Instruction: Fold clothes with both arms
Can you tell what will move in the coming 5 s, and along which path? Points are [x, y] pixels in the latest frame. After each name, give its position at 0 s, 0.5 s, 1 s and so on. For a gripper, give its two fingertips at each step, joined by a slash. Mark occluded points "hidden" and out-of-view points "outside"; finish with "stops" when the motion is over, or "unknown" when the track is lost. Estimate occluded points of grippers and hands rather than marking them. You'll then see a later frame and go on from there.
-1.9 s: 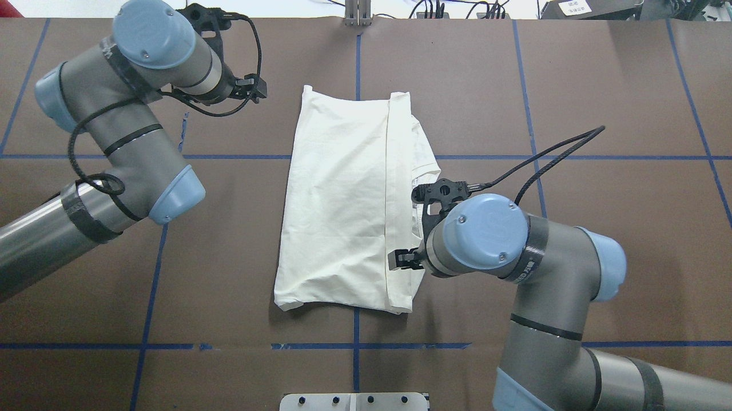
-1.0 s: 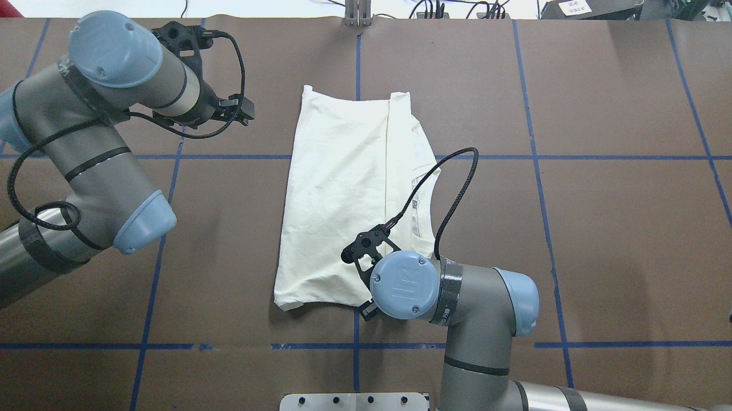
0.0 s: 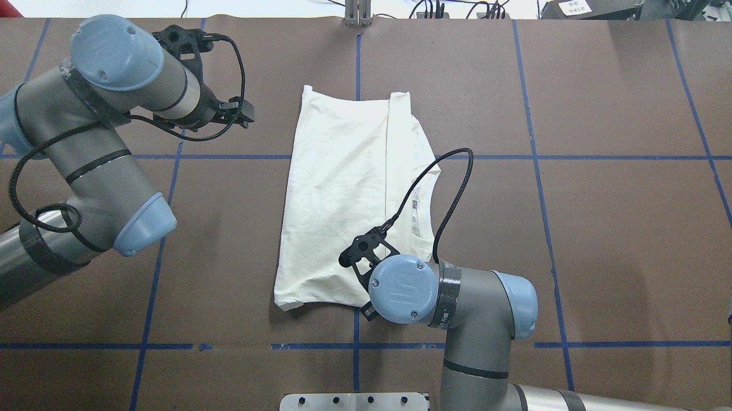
white shirt: [355, 204] [363, 209] [371, 214] [379, 218] stops
robot's left gripper: [199, 127]/[245, 124] [201, 128]/[247, 125] [203, 131]/[249, 128] [205, 134]/[250, 131] [207, 133]/[253, 130] [207, 133]/[253, 131] [207, 134]/[252, 131] [208, 133]/[254, 130] [215, 137]/[261, 134] [222, 137]/[268, 134] [255, 209]/[300, 197]
robot's right gripper: [389, 294]/[397, 288] [407, 266]/[408, 265] [449, 279]/[450, 278] [468, 287]/[469, 286] [449, 254]/[478, 245] [424, 208]/[464, 195] [419, 204]/[458, 192] [429, 201]/[468, 188] [474, 180]/[513, 166] [460, 156]/[501, 144] [444, 164]/[486, 158]

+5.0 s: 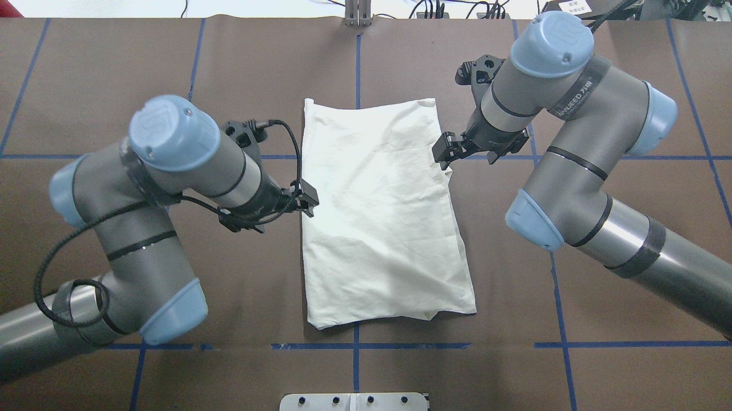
robot's left gripper: [260, 218]/[305, 205] [296, 301]/[337, 284] [293, 316]/[331, 299] [295, 317]/[332, 301] [301, 316]/[334, 301] [318, 313]/[326, 310] [326, 311]/[328, 310] stops
robot's right gripper: [443, 166]/[486, 161] [426, 186]/[472, 186] [420, 195]/[466, 194] [420, 196]/[466, 196] [420, 197]/[466, 196] [421, 197]/[467, 197] [415, 206]/[462, 210] [407, 259]/[449, 279] [414, 293]/[453, 315] [421, 301]/[459, 323] [426, 306]/[450, 320]

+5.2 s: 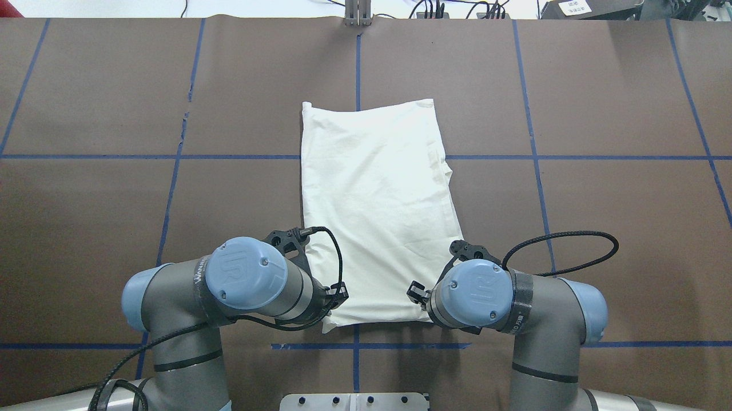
white shirt: [381, 217] [381, 217] [379, 219] [370, 243] [368, 248] [370, 213] [367, 198] [361, 179] stops
robot's left gripper: [324, 310]/[327, 309] [324, 310]/[327, 309] [321, 311]/[323, 310] [307, 341]/[310, 340] [312, 338]/[315, 337] [321, 226]/[323, 224] [308, 164]/[310, 163] [300, 141]/[313, 136] [269, 130]/[306, 116] [245, 137]/[284, 124] [236, 137]/[275, 123]
robot's right gripper: [426, 306]/[448, 318] [432, 304]/[433, 305] [427, 304]/[428, 305] [410, 338]/[411, 339] [405, 305]/[406, 306] [413, 211]/[415, 212] [398, 157]/[399, 158] [402, 134]/[414, 142] [390, 118]/[425, 140] [362, 162]/[402, 178] [346, 198]/[387, 200]

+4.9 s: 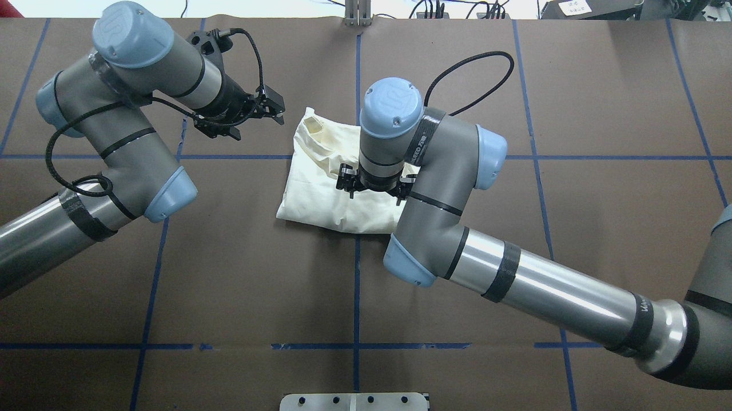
robot's left gripper: [238, 136]/[278, 122] [231, 139]/[270, 125] [231, 139]/[270, 125] [222, 137]/[262, 123] [91, 99]/[136, 100] outside outside outside outside outside outside
robot's right gripper: [349, 199]/[391, 202] [348, 167]/[387, 167] [360, 132]/[398, 130] [379, 86]/[418, 84] [500, 47]/[540, 41] [659, 57]/[700, 49] outside outside outside stops

